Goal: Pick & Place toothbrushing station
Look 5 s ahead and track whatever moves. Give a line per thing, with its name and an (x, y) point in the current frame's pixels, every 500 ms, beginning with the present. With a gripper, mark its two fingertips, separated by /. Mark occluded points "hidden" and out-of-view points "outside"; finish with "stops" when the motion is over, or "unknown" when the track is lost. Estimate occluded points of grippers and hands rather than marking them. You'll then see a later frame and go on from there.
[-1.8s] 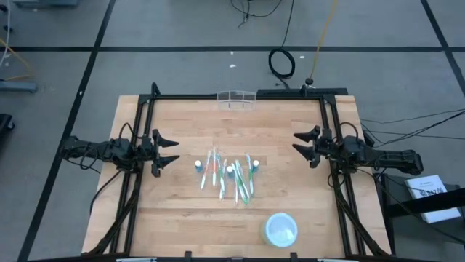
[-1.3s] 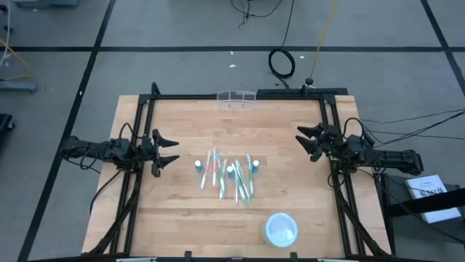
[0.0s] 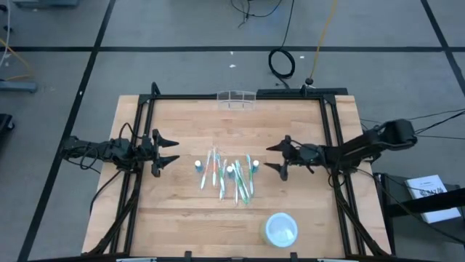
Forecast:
teal toothpaste tube with white cap: (255, 167) (255, 167) (255, 167) (255, 167) (252, 164) (242, 145) (236, 120) (235, 97) (234, 91) (233, 95) (233, 96)
robot's right gripper: (263, 164)/(265, 151) (254, 172)/(255, 160) (252, 170)/(253, 160) (252, 168)/(253, 162) (251, 165)/(251, 160) (240, 145)/(241, 140) (235, 102)/(236, 98) (229, 87)/(231, 85) (232, 87)/(234, 84) (230, 94)/(232, 91) (231, 92)/(234, 90)

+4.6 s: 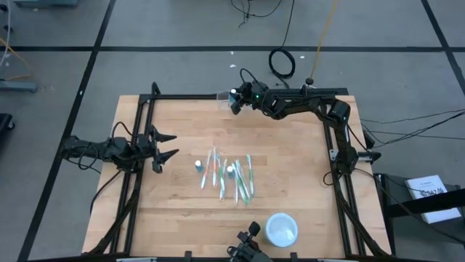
robot's left gripper: (177, 138)/(179, 150) (177, 138)/(179, 150) (177, 138)/(179, 150) (178, 139)/(180, 151) (190, 150)/(192, 161) (198, 155)/(201, 166) (202, 157)/(205, 168) (199, 157)/(203, 169) (202, 164)/(203, 171) (201, 160)/(203, 166) (205, 156)/(207, 162)
robot's right gripper: (230, 92)/(232, 90) (231, 92)/(234, 89) (230, 92)/(235, 88) (226, 95)/(230, 88) (236, 106)/(238, 98) (238, 106)/(240, 98) (238, 106)/(240, 98) stops

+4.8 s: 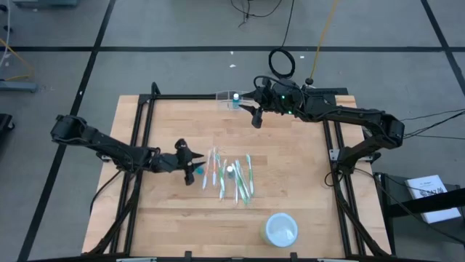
teal toothpaste tube with white cap: (195, 169) (191, 169) (188, 170) (188, 170) (188, 170) (197, 149) (207, 132) (215, 136) (222, 142) (225, 140) (228, 138)
robot's left gripper: (205, 156)/(207, 162) (194, 168)/(195, 173) (177, 162)/(179, 172) (181, 161)/(182, 171) (183, 164)/(183, 171) (187, 154)/(187, 158) (204, 128)/(204, 132) (207, 132)/(208, 137) (215, 134)/(215, 138) (219, 132)/(219, 137) (221, 133)/(221, 138)
robot's right gripper: (240, 105)/(242, 96) (241, 104)/(243, 96) (241, 104)/(243, 96) (241, 106)/(244, 98) (242, 106)/(244, 98) (242, 108)/(245, 100) (240, 127)/(241, 119) (234, 139)/(235, 128) (233, 146)/(233, 133) (230, 145)/(231, 131) (230, 142)/(231, 131)

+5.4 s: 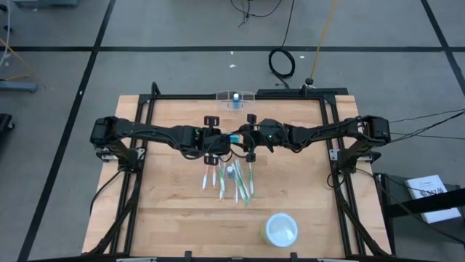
teal toothpaste tube with white cap: (228, 138) (228, 138) (228, 138) (229, 140) (235, 151) (234, 153) (234, 154) (234, 155) (234, 153) (239, 147) (242, 143)
robot's left gripper: (221, 133)/(221, 138) (221, 133)/(221, 138) (220, 133)/(220, 138) (220, 131)/(222, 143) (217, 127)/(221, 143) (217, 122)/(222, 139) (217, 121)/(222, 138) (217, 122)/(222, 139) (217, 124)/(222, 140) (220, 125)/(223, 143) (231, 131)/(232, 148)
robot's right gripper: (231, 141)/(232, 134) (231, 141)/(231, 134) (231, 141)/(231, 133) (230, 140)/(231, 133) (233, 140)/(233, 137) (235, 162)/(236, 151) (237, 162)/(240, 153) (238, 158)/(240, 154) (239, 156)/(240, 153) (247, 148)/(247, 144) (248, 147)/(248, 144)

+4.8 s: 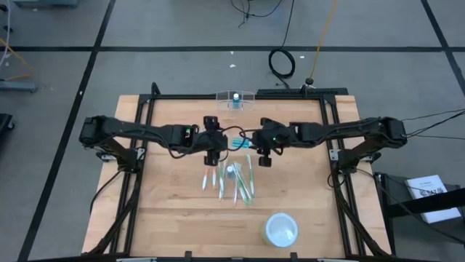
teal toothpaste tube with white cap: (243, 143) (242, 143) (241, 143) (238, 140) (239, 139) (240, 139) (244, 137) (248, 128) (246, 128) (246, 132) (246, 132)
robot's left gripper: (225, 129)/(225, 146) (237, 138)/(238, 156) (236, 127)/(237, 142) (237, 126)/(237, 140) (238, 132)/(238, 138) (237, 132)/(238, 138) (245, 136)/(246, 141) (249, 126)/(249, 131) (248, 127)/(248, 132) stops
robot's right gripper: (249, 147)/(249, 143) (247, 147)/(247, 143) (246, 146)/(246, 142) (244, 143)/(245, 139) (244, 142)/(245, 139) (245, 143)/(245, 138) (265, 127)/(267, 120) (257, 124)/(260, 116) (252, 134)/(253, 123) (251, 135)/(251, 127) (251, 133)/(251, 129)

